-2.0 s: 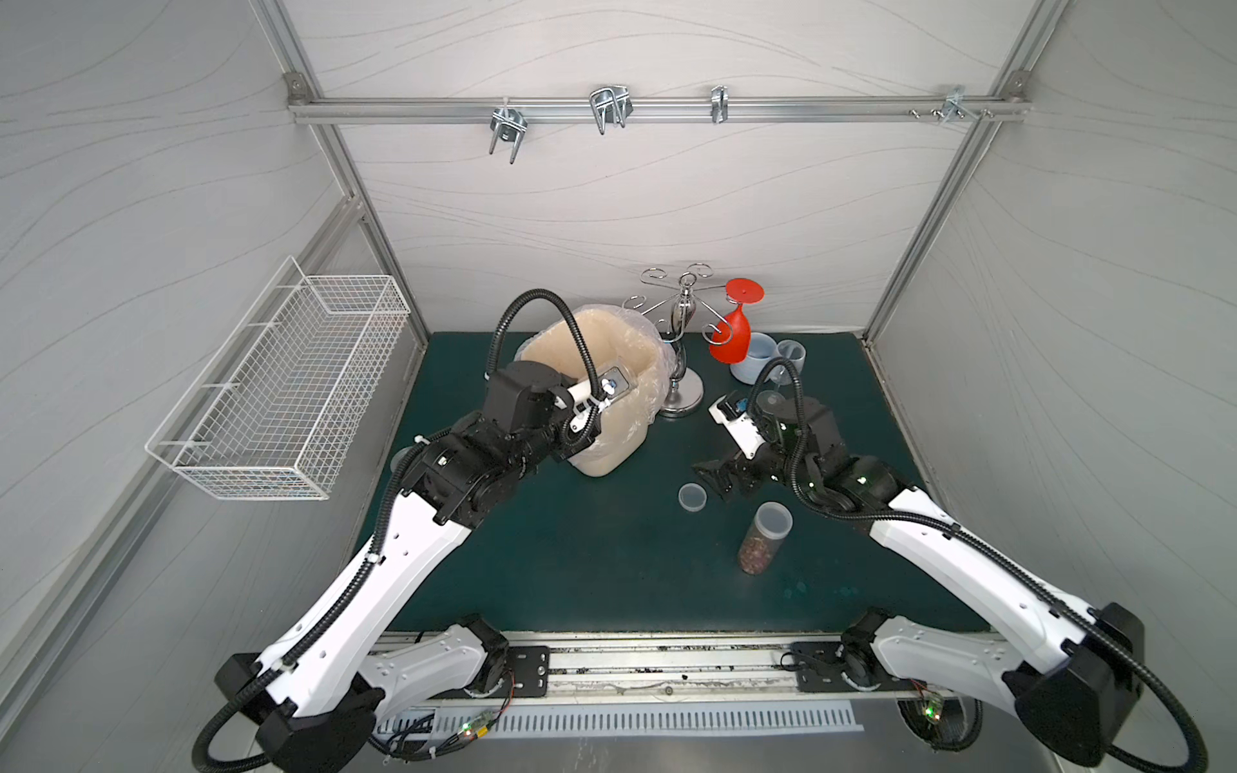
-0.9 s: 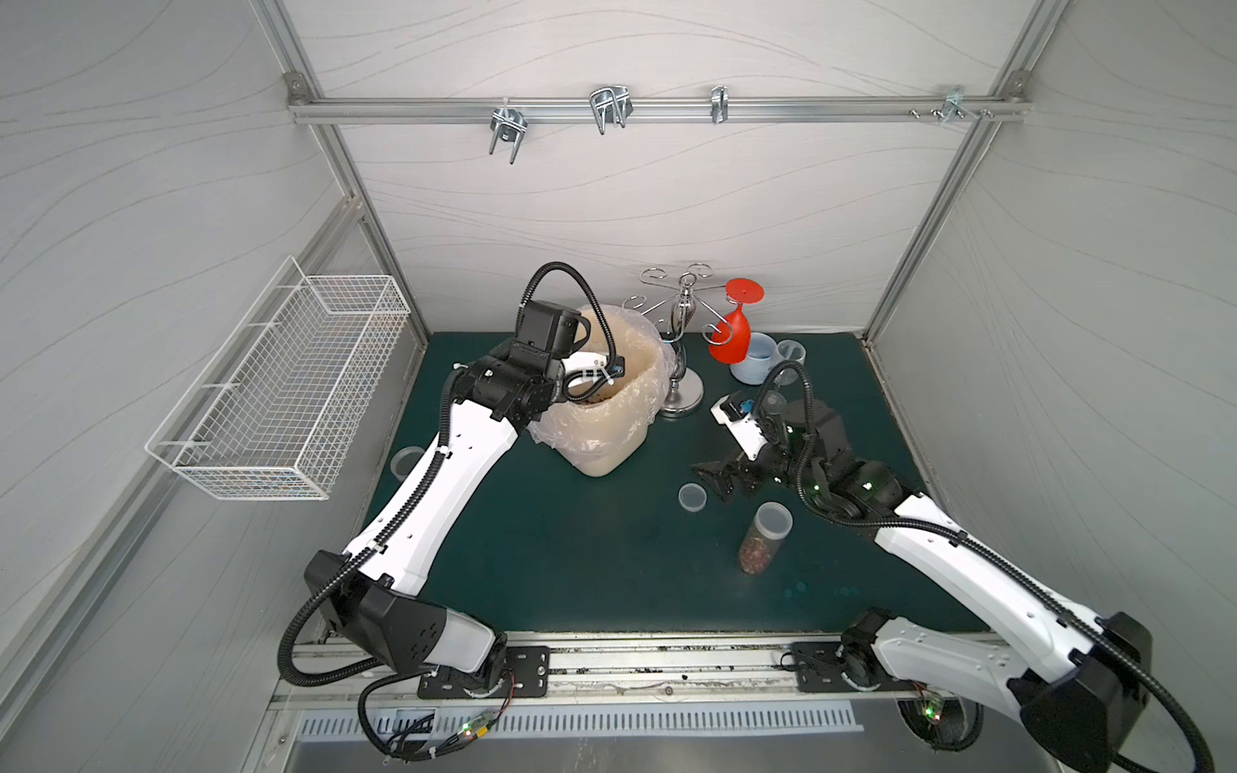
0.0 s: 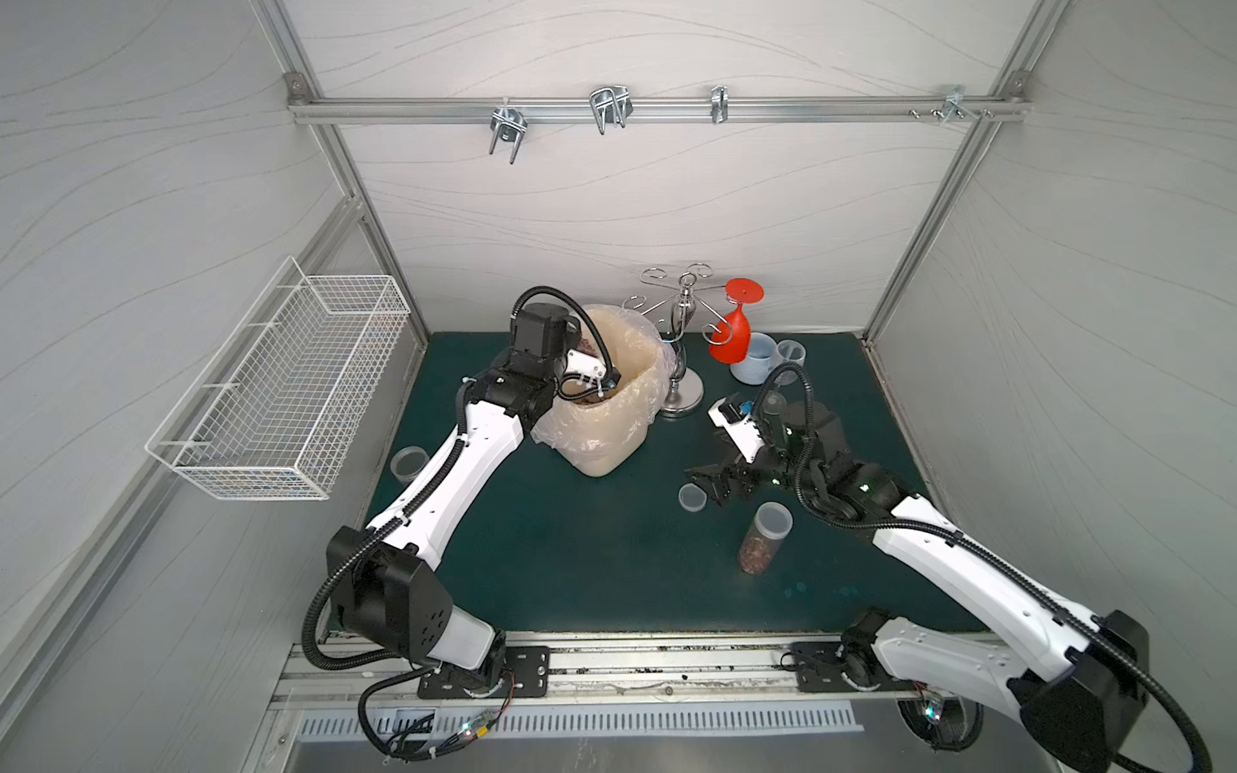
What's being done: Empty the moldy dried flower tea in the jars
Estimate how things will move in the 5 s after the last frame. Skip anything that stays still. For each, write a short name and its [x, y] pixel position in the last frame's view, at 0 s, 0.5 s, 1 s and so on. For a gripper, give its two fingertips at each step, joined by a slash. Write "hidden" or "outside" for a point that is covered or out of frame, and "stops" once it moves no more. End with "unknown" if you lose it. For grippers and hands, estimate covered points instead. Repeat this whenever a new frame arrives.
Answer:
left gripper: [590, 375]/[591, 352] [584, 375]/[590, 352] [580, 375]/[586, 352] [580, 375]/[584, 350] [582, 373]/[582, 348] [582, 367]/[582, 342] [582, 365]/[582, 340] [581, 365]/[581, 340] [580, 365]/[580, 340] [581, 364]/[579, 339] [582, 356]/[574, 330]
right gripper: [686, 473]/[715, 502] [684, 472]/[713, 502] [684, 468]/[713, 499] [682, 454]/[713, 487] [657, 390]/[678, 414] [631, 351]/[655, 373] [612, 337]/[636, 360] [603, 335]/[627, 358] stops

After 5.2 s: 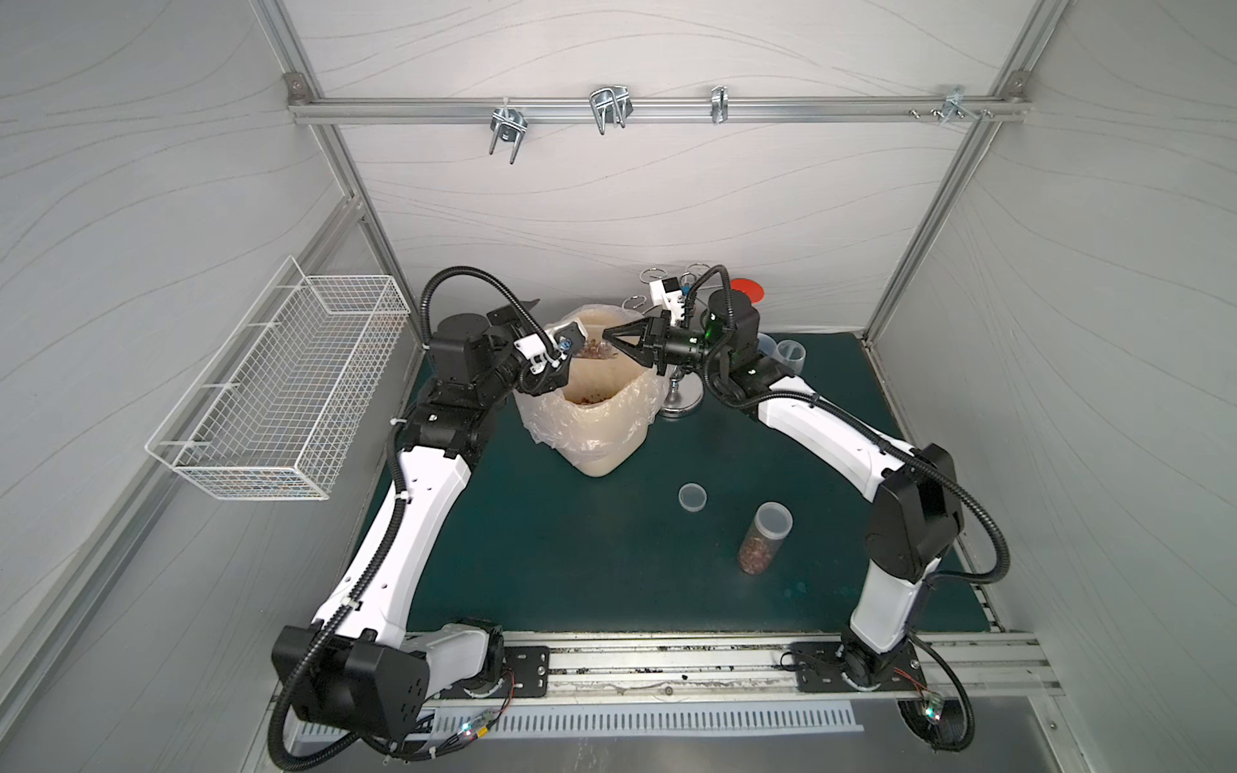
clear jar of dried flower tea: [588, 344] [587, 342] [586, 340] [582, 340] [578, 340] [573, 342] [567, 347] [560, 352] stops
left gripper: [582, 352]/[572, 325] [566, 353]/[560, 324] [551, 354]/[547, 323] [552, 356]/[551, 318] [554, 358]/[554, 312] [552, 360]/[554, 311] [545, 362]/[549, 315] [537, 363]/[543, 319] [530, 363]/[537, 321] [528, 363]/[537, 321] [537, 361]/[557, 325]
right gripper: [603, 332]/[622, 354] [605, 331]/[622, 353] [607, 330]/[622, 352] [604, 330]/[620, 352] [601, 330]/[618, 352] [604, 330]/[620, 352] [616, 330]/[628, 353] [628, 330]/[636, 354] [646, 356]/[663, 377] [657, 381]/[675, 400] [667, 398]/[684, 415]

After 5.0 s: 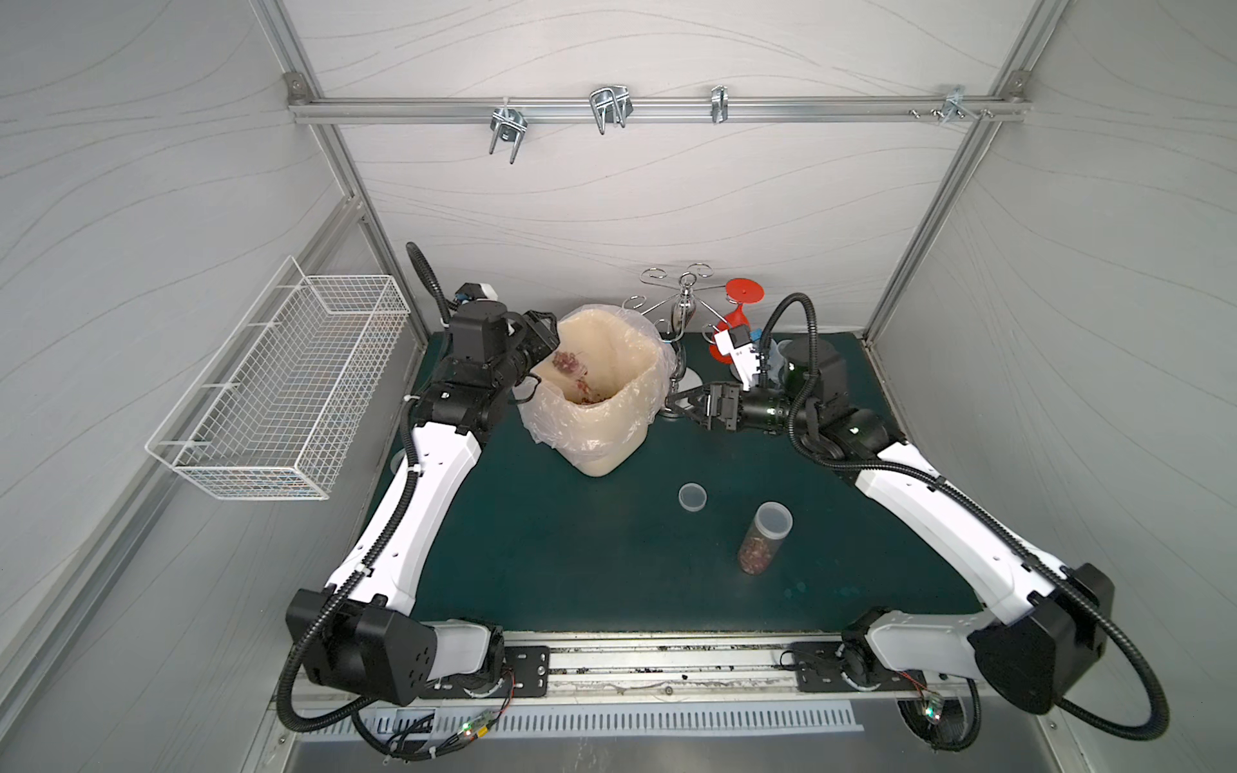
clear jar of dried flower tea: [553, 358] [564, 361] hidden hidden hidden hidden hidden hidden hidden [590, 367] [592, 366]
left gripper: [537, 361]/[557, 325] [557, 363]/[578, 342] [568, 361]/[590, 348] [568, 361]/[590, 348] [572, 363]/[593, 350] [570, 365]/[593, 352] [568, 367]/[591, 356] [565, 373]/[584, 346] [561, 380]/[576, 336] stops
right gripper: [667, 398]/[684, 415] [675, 404]/[692, 423] [678, 408]/[696, 427] [682, 410]/[700, 431] [686, 414]/[703, 435] [686, 414]/[703, 435] [688, 415]/[705, 437] [681, 402]/[699, 425] [673, 389]/[692, 413] [661, 376]/[681, 402] [631, 363]/[654, 392]

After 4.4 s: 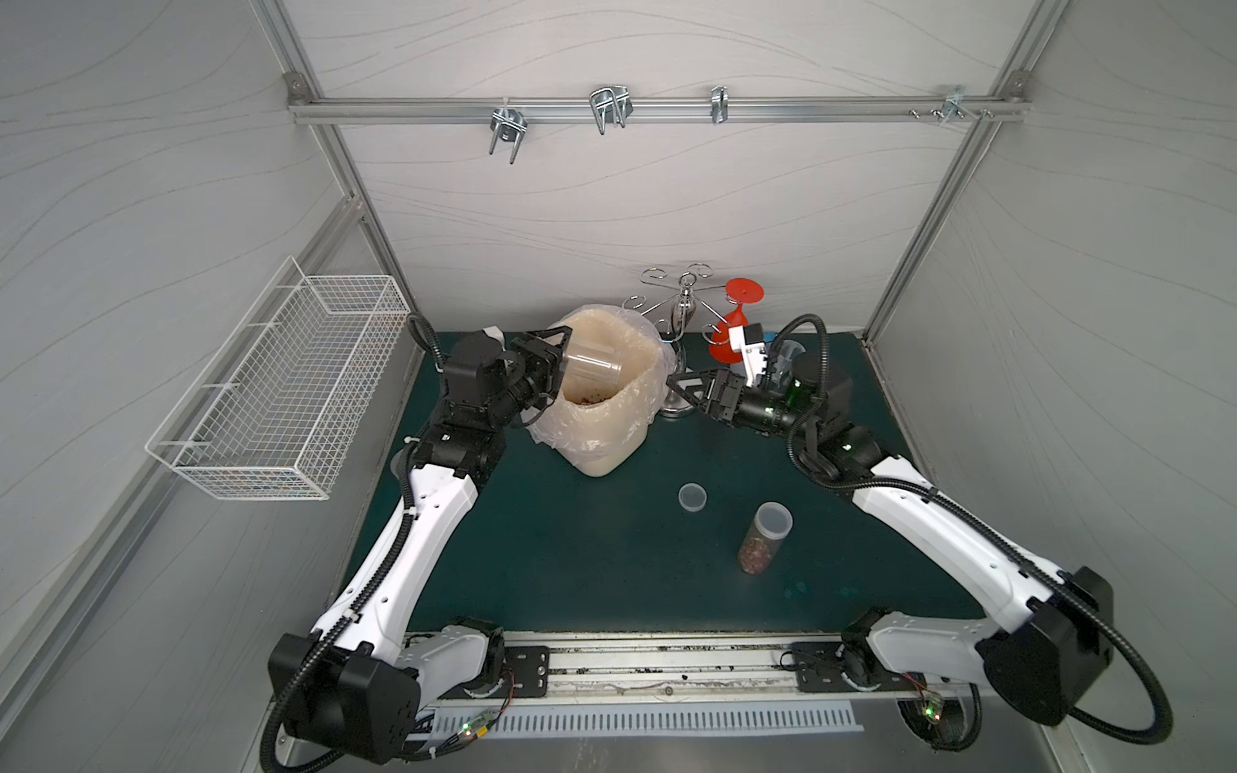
clear jar of dried flower tea: [590, 367] [592, 366] [593, 366] [594, 368] [596, 369] [599, 370] [616, 377] [659, 401] [688, 429] [693, 443] [692, 445]
left gripper: [559, 385]/[570, 329] [560, 386]/[570, 329] [561, 387]/[571, 329] [563, 389]/[573, 331] [565, 392]/[574, 331] [566, 389]/[575, 326] [565, 372]/[578, 334] [566, 432]/[579, 395] [576, 472]/[593, 440] [580, 481]/[597, 450] [580, 481]/[597, 450]
right gripper: [667, 379]/[686, 404] [637, 366]/[659, 394] [608, 356]/[634, 386] [594, 356]/[622, 386] [586, 356]/[614, 385] [591, 359]/[617, 386] [620, 373]/[641, 395] [661, 405]/[681, 421] [684, 432]/[702, 441] [686, 444]/[706, 447] [684, 443]/[706, 446]

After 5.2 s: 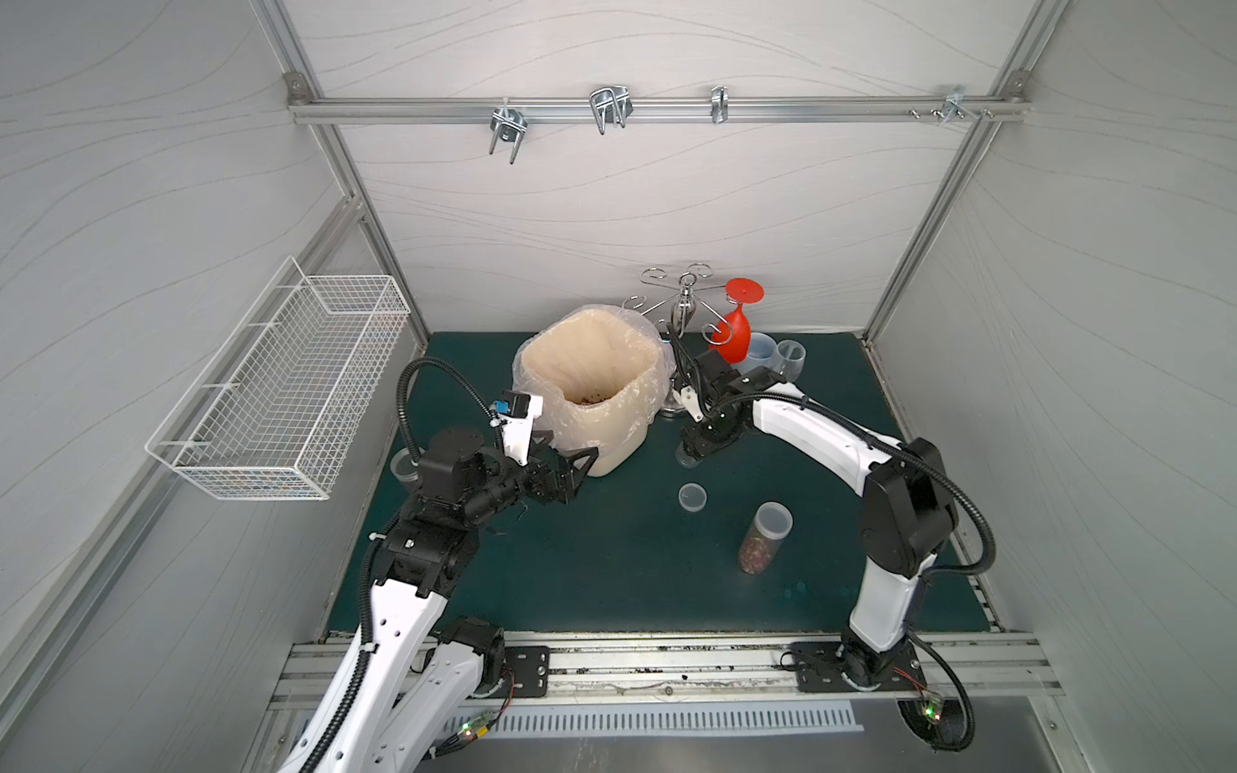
lidded clear jar of dried flower tea: [763, 537] [763, 537] [763, 537] [763, 537] [763, 537] [763, 537] [763, 537] [763, 537] [751, 525] [730, 504] [710, 486]
left gripper: [580, 481]/[597, 450] [580, 481]/[597, 450] [580, 481]/[597, 450] [580, 481]/[597, 450] [581, 482]/[599, 451] [582, 484]/[601, 453] [584, 485]/[603, 454] [584, 485]/[603, 454] [599, 496]/[621, 465] [625, 513]/[652, 482] [649, 528]/[675, 495]
right gripper: [682, 443]/[705, 446] [678, 443]/[705, 448] [673, 441]/[705, 446] [675, 438]/[705, 442] [693, 455]/[722, 463] [721, 486]/[748, 501] [748, 516]/[775, 539] [752, 516]/[783, 532] [747, 504]/[776, 519] [736, 485]/[760, 502] [725, 469]/[745, 488]

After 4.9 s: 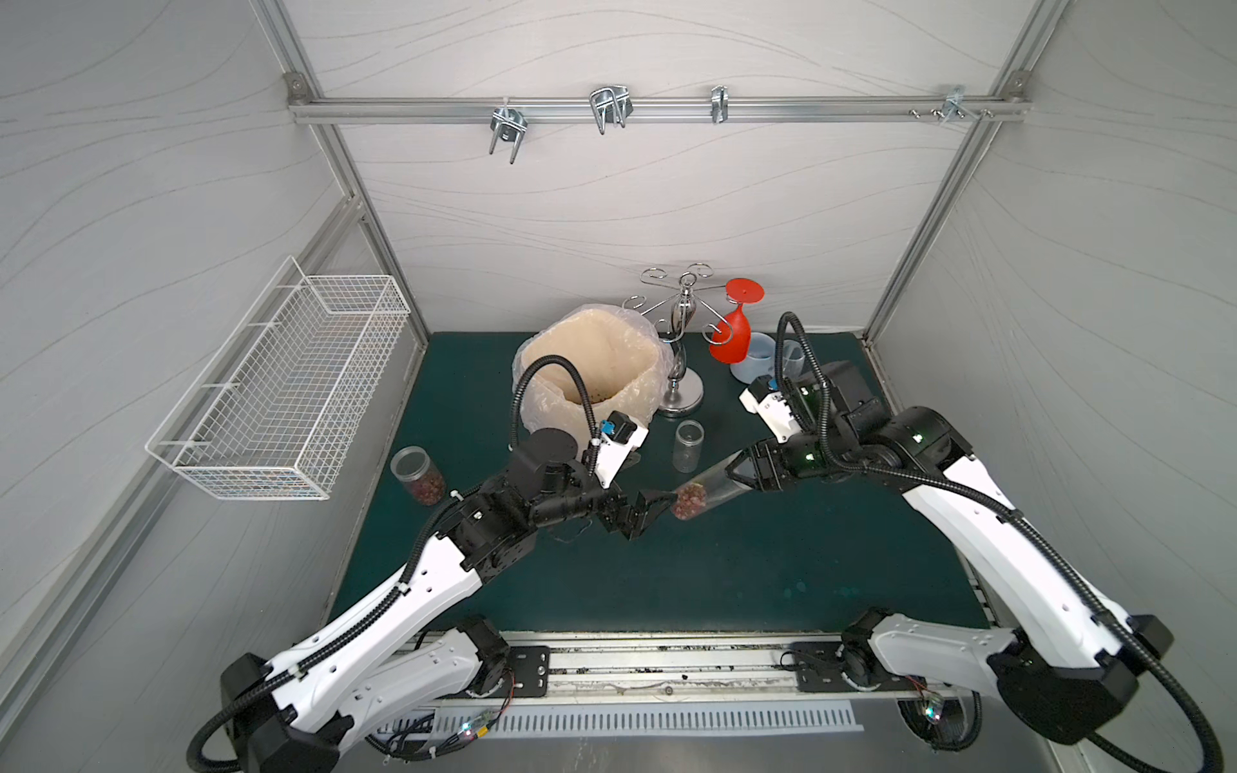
lidded clear jar of dried flower tea: [713, 487] [697, 484] [688, 486] [684, 490] [682, 490] [680, 483] stops
left gripper: [646, 528]/[677, 497] [664, 528]/[669, 489] [680, 531]/[666, 486] [683, 530]/[665, 484] [680, 517]/[665, 483] [676, 502]/[663, 477] [675, 498]/[661, 473] [675, 497]/[661, 473] [671, 501]/[658, 478] stops
right gripper: [727, 470]/[746, 489] [717, 467]/[739, 486] [709, 467]/[734, 486] [705, 472]/[730, 488] [703, 473]/[728, 489] [705, 472]/[730, 490] [704, 468]/[727, 487] [699, 464]/[720, 483] [696, 472]/[717, 483] [702, 491]/[716, 474] [704, 477]/[727, 478]

